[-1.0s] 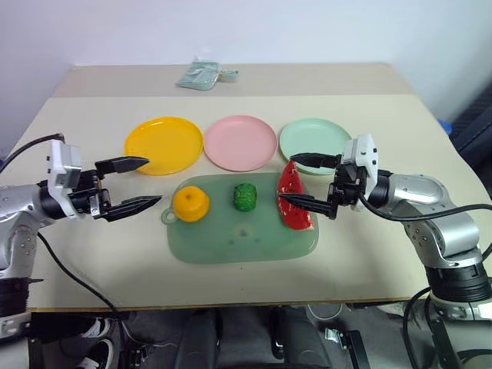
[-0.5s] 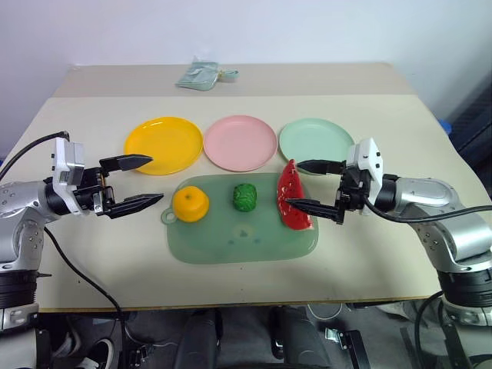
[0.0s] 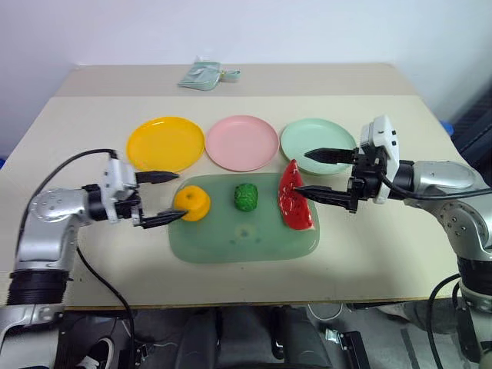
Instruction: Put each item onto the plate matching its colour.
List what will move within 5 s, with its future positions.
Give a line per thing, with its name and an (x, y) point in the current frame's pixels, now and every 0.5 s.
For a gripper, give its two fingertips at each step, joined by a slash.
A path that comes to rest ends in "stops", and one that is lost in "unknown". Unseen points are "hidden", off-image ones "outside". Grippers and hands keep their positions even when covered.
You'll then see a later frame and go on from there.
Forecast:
orange fruit: (191, 204) (193, 199) (170, 148) (158, 131) (160, 130) (153, 136) (144, 141) (137, 144) (133, 145) stops
bumpy green fruit: (245, 197) (248, 197) (248, 197) (248, 197) (247, 197) (246, 197) (245, 197) (255, 184) (306, 130) (320, 134) (324, 138)
left gripper: (180, 175)/(188, 211) (194, 182)/(203, 214) (162, 135)/(186, 155) (154, 115)/(181, 130) (165, 101)/(194, 122) (183, 123)/(204, 153) (190, 151)/(204, 186) (195, 164)/(206, 201) (199, 149)/(216, 181) (202, 144)/(219, 177) (200, 148)/(215, 181)
right gripper: (304, 155)/(293, 188) (301, 151)/(290, 187) (296, 142)/(283, 180) (295, 140)/(281, 177) (294, 140)/(280, 177) (279, 152)/(267, 184) (256, 172)/(247, 198) (253, 175)/(247, 194) (302, 123)/(296, 134) (318, 123)/(308, 127) (316, 128)/(298, 135)

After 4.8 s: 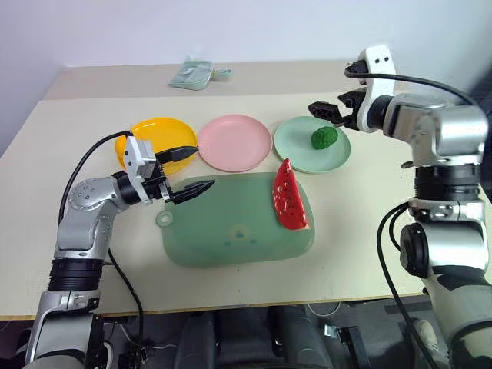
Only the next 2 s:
red watermelon slice: (288, 198) (291, 198) (293, 201) (268, 168) (243, 135)
left gripper: (199, 148)/(215, 181) (201, 148)/(215, 181) (201, 152)/(214, 185) (197, 143)/(215, 174) (194, 135)/(216, 163)
right gripper: (321, 104)/(308, 107) (308, 165)/(283, 178) (298, 188)/(279, 201) (272, 158)/(259, 170) (246, 128)/(239, 139)

